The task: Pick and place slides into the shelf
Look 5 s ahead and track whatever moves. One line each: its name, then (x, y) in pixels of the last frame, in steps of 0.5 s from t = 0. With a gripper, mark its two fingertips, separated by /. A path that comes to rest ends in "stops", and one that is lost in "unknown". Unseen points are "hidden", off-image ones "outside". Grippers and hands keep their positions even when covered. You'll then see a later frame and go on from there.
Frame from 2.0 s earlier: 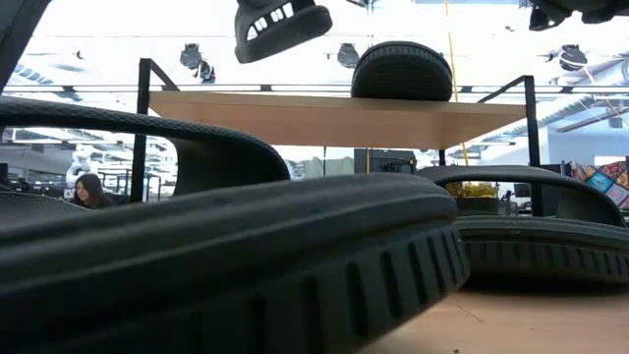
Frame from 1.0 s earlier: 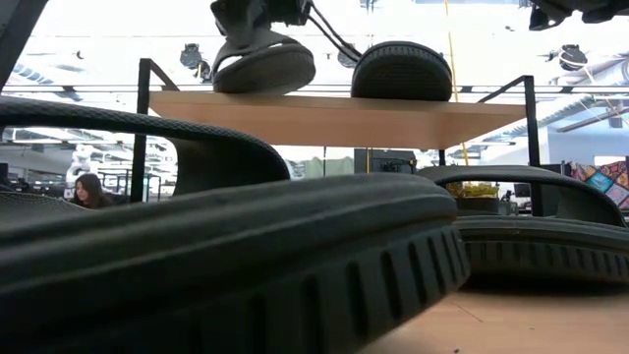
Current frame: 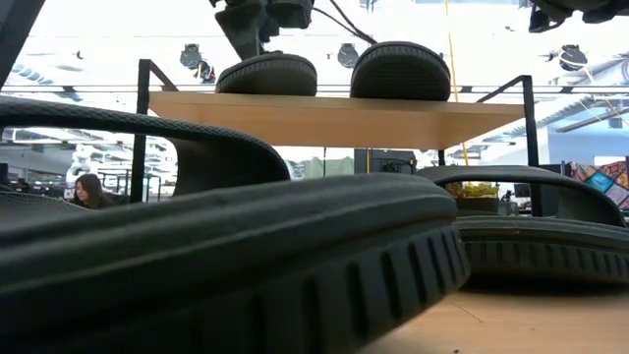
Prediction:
robot's left gripper: (268, 102)/(251, 80) (273, 52)/(253, 27) (241, 48)/(241, 48) (232, 34)/(232, 34) (192, 75)/(193, 75) (181, 120)/(181, 120) (191, 123)/(191, 123) (192, 124)/(192, 124) (197, 126)/(197, 126) (194, 119)/(194, 119) (187, 110)/(187, 110)
robot's right gripper: outside outside outside outside (478, 8)/(478, 8) (479, 71)/(479, 71) (477, 78)/(477, 78) (476, 78)/(476, 78) (474, 84)/(474, 84) stops

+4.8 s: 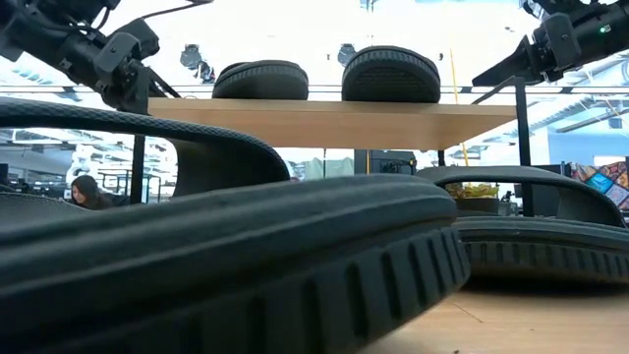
robot's left gripper: (189, 119)/(189, 119) (169, 106)/(169, 106) (213, 82)/(213, 82) (217, 112)/(217, 112) (231, 130)/(231, 130) (242, 123)/(242, 123) (221, 66)/(221, 66) (203, 68)/(203, 68) (197, 52)/(197, 52) (193, 75)/(193, 75) (191, 80)/(191, 80)
robot's right gripper: (474, 84)/(474, 84) (474, 83)/(474, 83) (473, 82)/(473, 82) (473, 82)/(473, 82) (473, 82)/(473, 82) (473, 82)/(473, 82) (473, 82)/(473, 82) (455, 86)/(455, 86) (437, 107)/(437, 107) (404, 114)/(404, 114) (397, 108)/(397, 108)

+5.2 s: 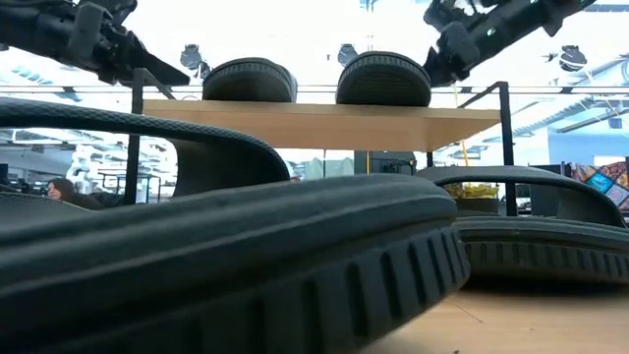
black slide sandal: (521, 228) (521, 228) (521, 228) (521, 228) (521, 228) (521, 228) (521, 228) (521, 228) (521, 228) (523, 224) (501, 197)
robot's left gripper: (190, 78)/(190, 78) (184, 46)/(184, 46) (182, 56)/(182, 56) (183, 54)/(183, 54) (183, 53)/(183, 53) (186, 30)/(185, 27) (173, 31)/(173, 30) (172, 25)/(172, 25) stops
robot's right gripper: (400, 91)/(400, 91) (428, 13)/(428, 13) outside outside outside outside (525, 28)/(481, 31) (497, 163)/(460, 126) (488, 185)/(462, 147) (483, 221)/(468, 197) (453, 166)/(453, 165)

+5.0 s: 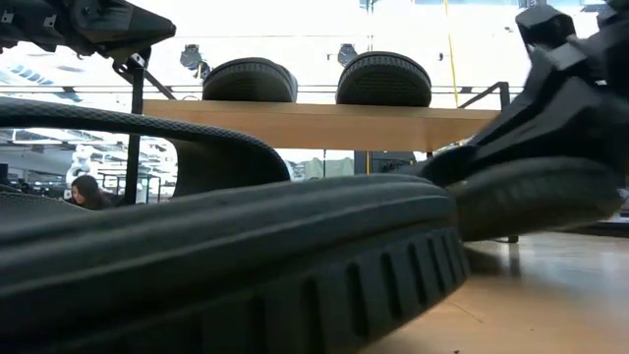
black slide sandal: (501, 197) (456, 197) (450, 205) (454, 221) (454, 221) (454, 221) (454, 221) (453, 217) (450, 210) (448, 203) (446, 216)
robot's right gripper: (453, 166)/(453, 165) (423, 164)/(423, 164) (433, 190)/(433, 190) (446, 214)/(439, 194) (459, 115)/(453, 97) (447, 141)/(441, 129) (440, 163)/(428, 131) (453, 198)/(442, 163) (449, 220)/(446, 200) (435, 189)/(435, 188) (440, 216)/(439, 210)

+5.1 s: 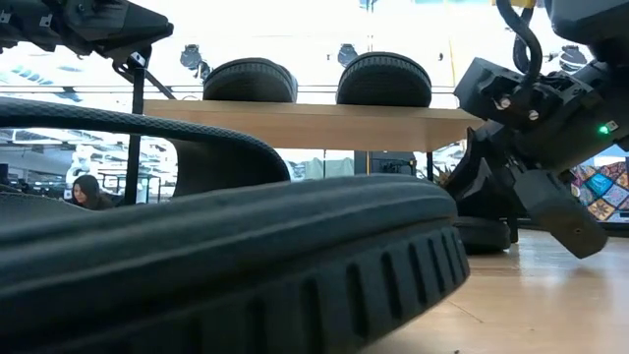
black slide sandal: (446, 219) (446, 219) (446, 219) (446, 219) (443, 219) (435, 218) stops
robot's left gripper: (170, 25)/(167, 21) (170, 25)/(166, 21) (170, 26)/(166, 21) (170, 27)/(166, 23) (170, 27)/(166, 23) (170, 27)/(166, 22) (170, 26)/(166, 22) outside outside (30, 17)/(15, 15) outside
robot's right gripper: (442, 219)/(439, 207) (452, 198)/(443, 174) (445, 134)/(443, 131) (465, 197)/(465, 197) (463, 225)/(463, 225) (460, 235)/(460, 235) (459, 216)/(458, 216) outside (483, 35)/(483, 35) (492, 49)/(492, 49) outside

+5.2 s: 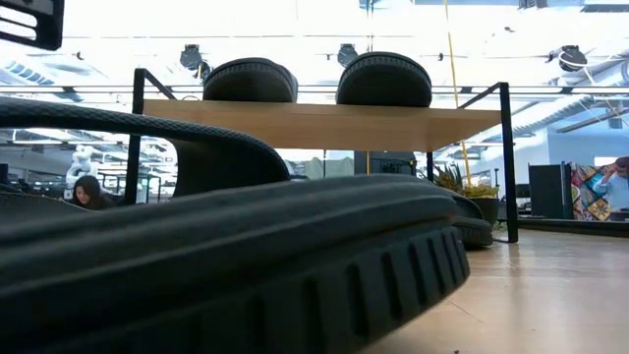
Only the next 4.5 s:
black slide sandal: (201, 241) (201, 241) (201, 241) (201, 241) (198, 216) (179, 173) (152, 80) (178, 15) (210, 8) (223, 4)
robot's left gripper: outside outside outside (96, 180)/outside (100, 158)/outside (119, 195)/(47, 103) outside outside outside outside
robot's right gripper: outside (507, 15)/(507, 15) (507, 74)/(507, 74) (490, 76)/(490, 76) (490, 76)/(490, 76) (490, 76)/(490, 76) (480, 35)/(480, 35) outside outside outside

